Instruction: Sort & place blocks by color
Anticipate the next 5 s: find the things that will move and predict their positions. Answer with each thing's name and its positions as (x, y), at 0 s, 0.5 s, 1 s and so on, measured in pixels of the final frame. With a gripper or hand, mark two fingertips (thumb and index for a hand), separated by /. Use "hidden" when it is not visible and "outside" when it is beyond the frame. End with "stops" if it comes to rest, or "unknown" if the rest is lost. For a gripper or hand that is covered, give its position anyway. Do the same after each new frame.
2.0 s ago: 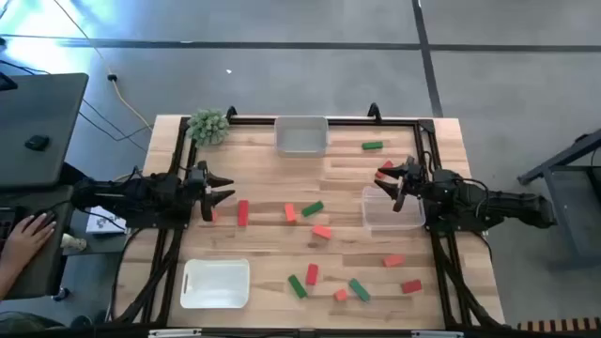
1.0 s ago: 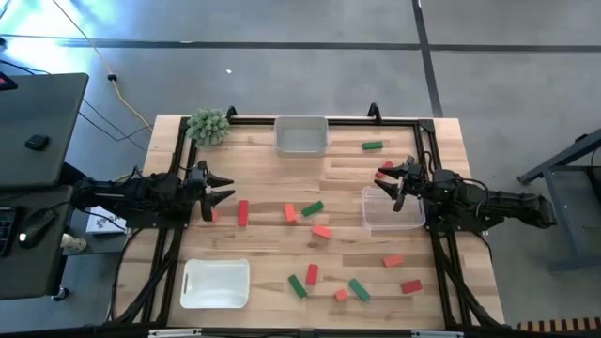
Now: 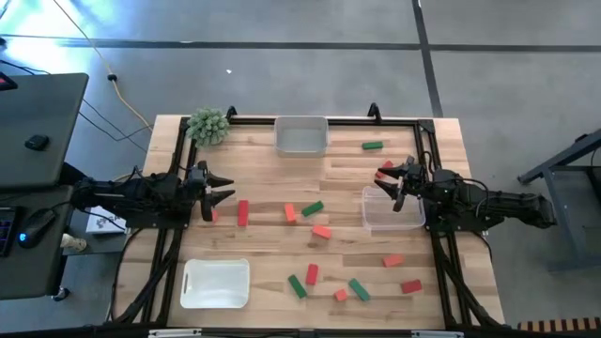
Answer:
robot's right gripper: (374, 180)/(377, 170) (374, 180)/(377, 170) (374, 180)/(377, 170) (374, 180)/(377, 170) (374, 180)/(377, 170) (374, 178)/(377, 169) (386, 156)/(392, 147) (386, 136)/(398, 128) (386, 133)/(400, 128) (379, 133)/(390, 124) (376, 140)/(381, 128)

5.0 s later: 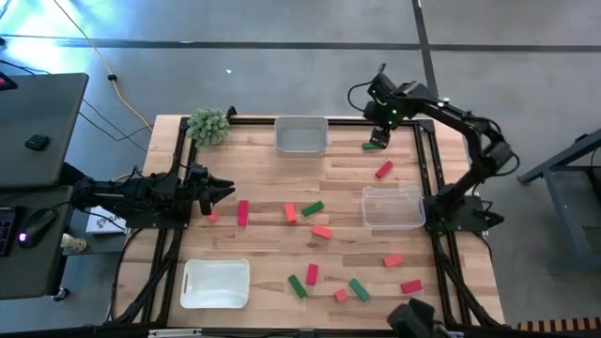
green block: (372, 146) (372, 146) (372, 146) (372, 146) (372, 146) (366, 137) (339, 114) (311, 106) (300, 128) (303, 137) (305, 143)
human hand on the right: outside (411, 324)/(418, 310) (404, 320)/(411, 305) (399, 318)/(406, 304) (397, 321)/(404, 308) (389, 326)/(397, 315) outside (327, 331)/(337, 323) (311, 335)/(321, 329) (313, 334)/(324, 326) (315, 333)/(327, 325)
robot's right gripper: (376, 140)/(381, 128) (371, 145)/(373, 133) (370, 149)/(370, 137) (369, 153)/(368, 142) (368, 150)/(369, 147) (361, 141)/(362, 138) (332, 112)/(334, 109) (301, 98)/(304, 94) (292, 126)/(295, 122) (298, 139)/(300, 135) (301, 142)/(303, 138)

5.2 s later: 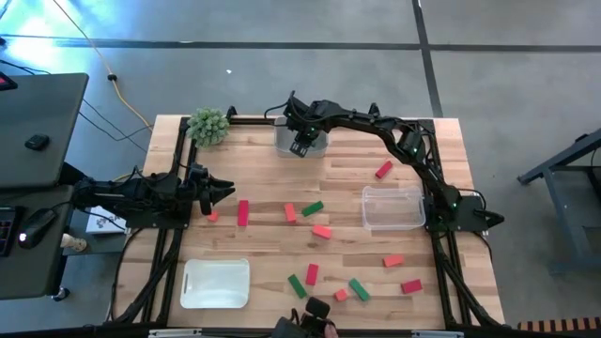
human hand on the right: (316, 333)/(328, 325) (315, 334)/(327, 325) (316, 335)/(328, 328) (326, 336)/(338, 328) (340, 331)/(354, 321) (355, 326)/(370, 312) (355, 324)/(369, 310) (355, 323)/(369, 309) (354, 323)/(368, 309) (357, 328)/(370, 316) outside
robot's left gripper: (234, 185)/(235, 190) (234, 184)/(235, 190) (232, 181)/(233, 187) (228, 181)/(232, 185) (236, 188)/(244, 189) (241, 200)/(251, 200) (239, 209)/(250, 209) (237, 210)/(248, 210) (236, 211)/(244, 212) (240, 212)/(245, 214) (242, 215)/(246, 218)
robot's right gripper: (302, 142)/(305, 136) (300, 139)/(304, 132) (297, 125)/(301, 118) (302, 117)/(307, 110) (318, 100)/(323, 92) (327, 94)/(332, 87) (325, 97)/(330, 89) (325, 97)/(330, 89) (325, 97)/(330, 89) (325, 102)/(330, 95) (326, 119)/(331, 113)

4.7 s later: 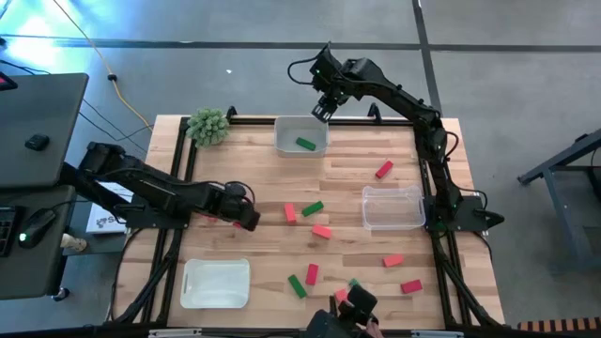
long red block: (241, 214) (239, 220) (227, 243) (217, 263) (215, 270) (213, 277) (212, 279) (213, 278) (218, 277) stops
robot's left gripper: (242, 213)/(246, 215) (240, 218)/(242, 222) (227, 239)/(227, 244) (217, 264)/(216, 269) (216, 273)/(215, 279) (214, 275)/(213, 282) (214, 276)/(213, 282) (215, 274)/(214, 281) (218, 272)/(217, 281) (217, 271)/(217, 283) (220, 275)/(219, 287)
robot's right gripper: (327, 105)/(332, 98) (326, 129)/(331, 124) (318, 160)/(321, 153) (313, 187)/(316, 178) (325, 200)/(326, 191) (363, 201)/(367, 193) (387, 230)/(392, 222) (390, 252)/(393, 243) (397, 262)/(398, 252) (396, 266)/(396, 251) (394, 267)/(393, 252)

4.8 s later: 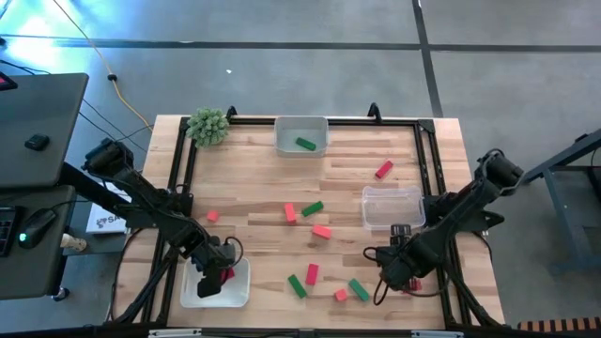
robot's left gripper: (219, 274)/(219, 286) (225, 279)/(225, 291) (237, 270)/(236, 284) (246, 259)/(246, 273) (254, 247)/(255, 260) (264, 225)/(265, 238) (272, 198)/(275, 210) (275, 184)/(277, 196) (275, 183)/(277, 195) (284, 180)/(287, 192) (291, 168)/(295, 179)
robot's right gripper: (395, 266)/(394, 251) (393, 268)/(390, 254) (397, 266)/(394, 252) (396, 261)/(393, 247) (398, 261)/(396, 250) (394, 262)/(394, 256) (368, 247)/(370, 241) (366, 206)/(369, 200) (379, 177)/(383, 172) (399, 191)/(403, 187) (392, 206)/(395, 202)

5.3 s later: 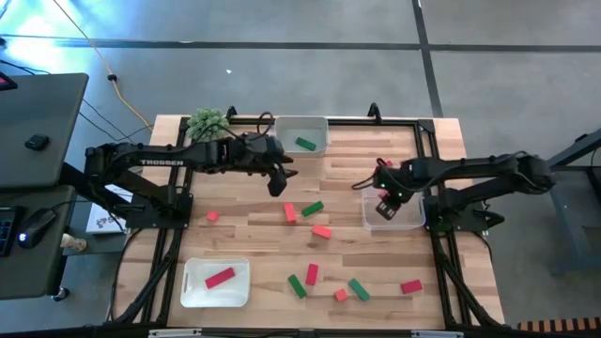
green block: (312, 208) (312, 208) (312, 208) (312, 208) (312, 208) (312, 208) (312, 208) (312, 208) (312, 208) (309, 209) (310, 172)
robot's left gripper: (293, 161)/(297, 172) (295, 162)/(300, 172) (315, 182)/(318, 192) (314, 196)/(317, 207) (311, 199)/(314, 210) (308, 197)/(312, 208) (307, 201)/(311, 211) (306, 203)/(310, 213) (306, 206)/(308, 213) (305, 207)/(305, 211) (307, 174)/(308, 178)
robot's right gripper: (388, 205)/(391, 201) (386, 209)/(389, 205) (386, 210)/(389, 206) (385, 211)/(390, 205) (383, 214)/(391, 207) (376, 211)/(384, 205) (366, 196)/(374, 188) (366, 191)/(374, 183) (366, 190)/(374, 182) (366, 187)/(375, 180) (365, 180)/(375, 174)

